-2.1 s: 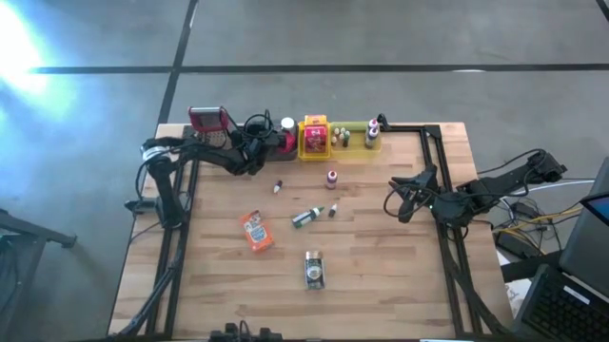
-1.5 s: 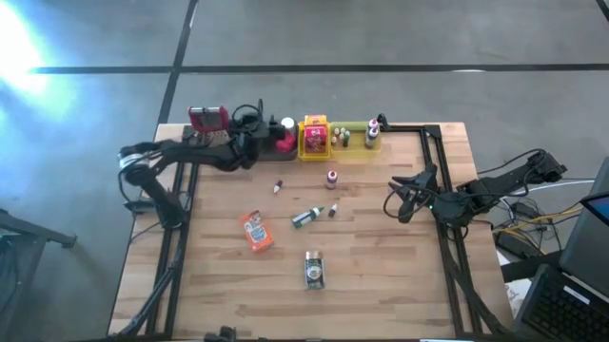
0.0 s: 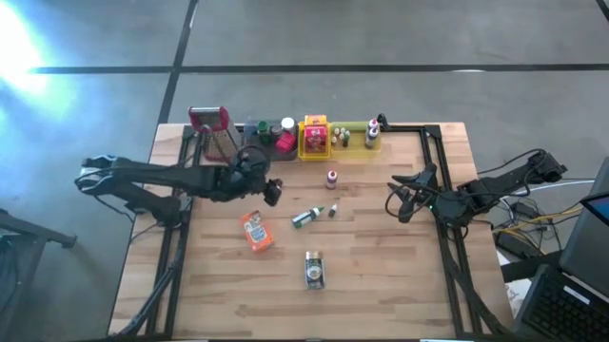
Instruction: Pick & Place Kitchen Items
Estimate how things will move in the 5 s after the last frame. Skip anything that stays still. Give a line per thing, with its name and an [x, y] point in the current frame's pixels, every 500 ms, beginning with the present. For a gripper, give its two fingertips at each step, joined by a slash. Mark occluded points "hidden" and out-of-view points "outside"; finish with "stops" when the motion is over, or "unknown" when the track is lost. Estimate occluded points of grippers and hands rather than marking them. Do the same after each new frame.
small purple dropper bottle: hidden hidden [278, 186] [278, 186] [278, 186] [278, 186] [278, 186] [278, 186] hidden [351, 177] [382, 184]
robot's left gripper: [266, 169]/[279, 179] [274, 176]/[286, 185] [275, 177]/[289, 185] [272, 177]/[285, 184] [274, 178]/[285, 183] [275, 178]/[285, 183] [277, 181]/[282, 184] [282, 178]/[286, 181] [335, 157]/[338, 162] [353, 173]/[353, 181] [385, 176]/[385, 185]
robot's right gripper: [388, 182]/[392, 177] [389, 181]/[391, 178] [389, 182]/[391, 178] [388, 183]/[392, 177] [388, 182]/[392, 177] [389, 181]/[391, 179] [389, 181]/[391, 178] [388, 182]/[391, 177] [386, 186]/[389, 178] [400, 200]/[401, 190] [400, 199]/[401, 186]

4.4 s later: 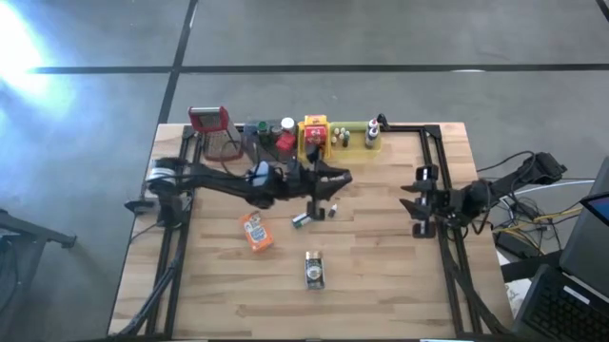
small purple dropper bottle: [346, 176] [380, 184] [392, 188] [393, 189] [393, 189] [393, 190] [393, 190] [390, 185] [380, 165] [379, 141] hidden
robot's left gripper: [349, 170]/[349, 178] [383, 177]/[383, 186] [395, 182]/[395, 191] [395, 183]/[395, 192] [395, 183]/[395, 192] [396, 183]/[396, 192] [396, 182]/[396, 192] [404, 171]/[403, 199] [354, 163]/[352, 189] [316, 164]/[321, 186] [289, 157]/[297, 175]
robot's right gripper: [399, 199]/[400, 188] [399, 200]/[400, 188] [395, 198]/[397, 184] [393, 198]/[394, 187] [394, 198]/[396, 185] [394, 194]/[395, 187] [395, 193]/[395, 189] [391, 190]/[392, 185] [383, 168]/[385, 165] [380, 144]/[382, 142] [362, 136]/[363, 134]

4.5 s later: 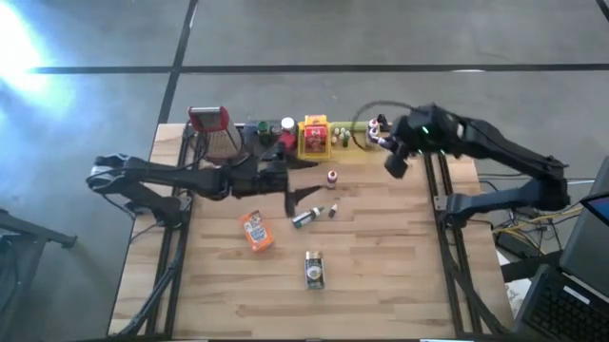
small purple dropper bottle: [379, 141] hidden hidden hidden hidden hidden hidden hidden hidden hidden [353, 135]
robot's left gripper: [319, 163]/[323, 185] [290, 158]/[298, 176] [281, 144]/[291, 161] stops
robot's right gripper: [382, 145]/[383, 143] [363, 136]/[364, 134] [355, 131]/[355, 129] [364, 126]/[364, 124] [362, 129]/[363, 127] [356, 131]/[357, 129] [356, 134]/[357, 133] [355, 135]/[355, 133] [354, 135]/[355, 132] [354, 136]/[356, 131] [354, 126]/[357, 119]

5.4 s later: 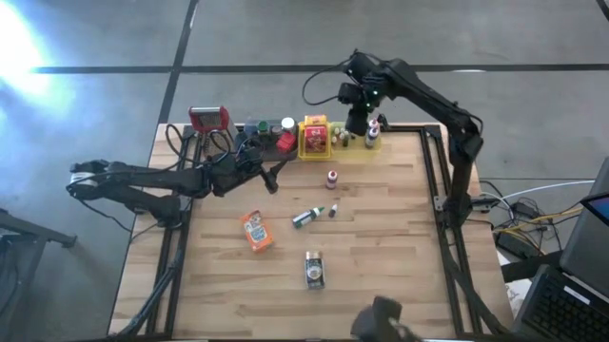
magenta bottle with white cap: [331, 180] [331, 180] [331, 180] [331, 180] [336, 177] [340, 174] [347, 166] [359, 149] [372, 133] [374, 136] [374, 140]
robot's right gripper: [351, 120]/[352, 115] [336, 161]/[336, 157] [334, 174]/[335, 166] [332, 177]/[333, 167] [331, 179]/[332, 171] [334, 179]/[334, 173] [353, 159]/[354, 154] [372, 134]/[375, 130] [374, 138]/[376, 134] [372, 142]/[375, 138] [372, 145]/[375, 140]

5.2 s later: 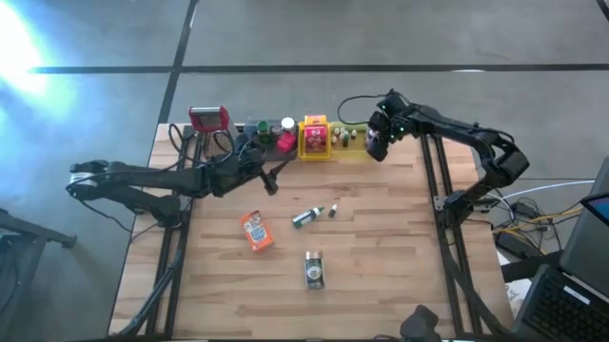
robot's left gripper: [277, 144]/[288, 160] [277, 144]/[288, 160] [280, 147]/[290, 164] [284, 169]/[285, 190] [274, 191]/[262, 211] [267, 218]/[249, 232] [267, 229]/[248, 240] [270, 227]/[252, 241] [269, 230]/[249, 244] stops
robot's right gripper: [371, 145]/[375, 138] [374, 136]/[379, 127] [375, 160]/[378, 151] [374, 171]/[378, 161] [371, 166]/[375, 156] [371, 165]/[375, 155] [371, 165]/[375, 155] [370, 166]/[375, 154] stops

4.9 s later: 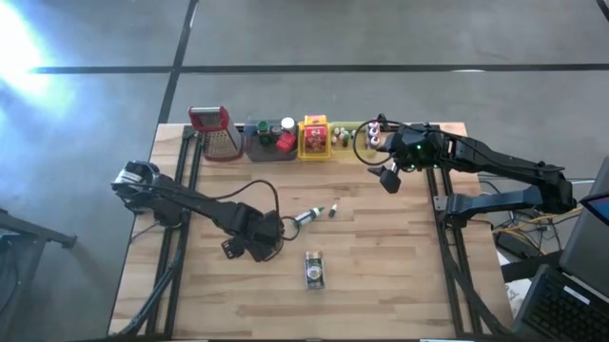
orange box: hidden hidden hidden hidden hidden hidden [283, 231] [284, 184] [286, 180] [291, 179] [294, 180]
robot's left gripper: [269, 233]/[248, 247] [271, 235]/[249, 247] [274, 235]/[252, 247] [275, 234]/[253, 246] [277, 235]/[256, 247] [274, 236]/[256, 247] [295, 227]/[286, 247] [289, 174]/[293, 195] [287, 167]/[294, 185] [292, 168]/[301, 183] [294, 167]/[303, 182]

